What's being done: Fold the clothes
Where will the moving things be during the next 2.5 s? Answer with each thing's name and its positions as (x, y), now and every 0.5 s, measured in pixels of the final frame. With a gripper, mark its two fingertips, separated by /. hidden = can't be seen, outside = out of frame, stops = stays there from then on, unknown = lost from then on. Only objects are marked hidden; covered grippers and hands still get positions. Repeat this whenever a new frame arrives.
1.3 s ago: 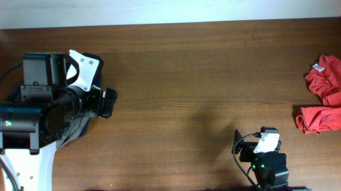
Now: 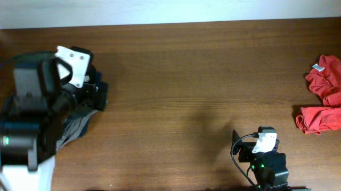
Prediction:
robot's left gripper: (67, 74)/(103, 82) (66, 103)/(101, 106) (83, 121)/(114, 124) (91, 119)/(121, 123) stops

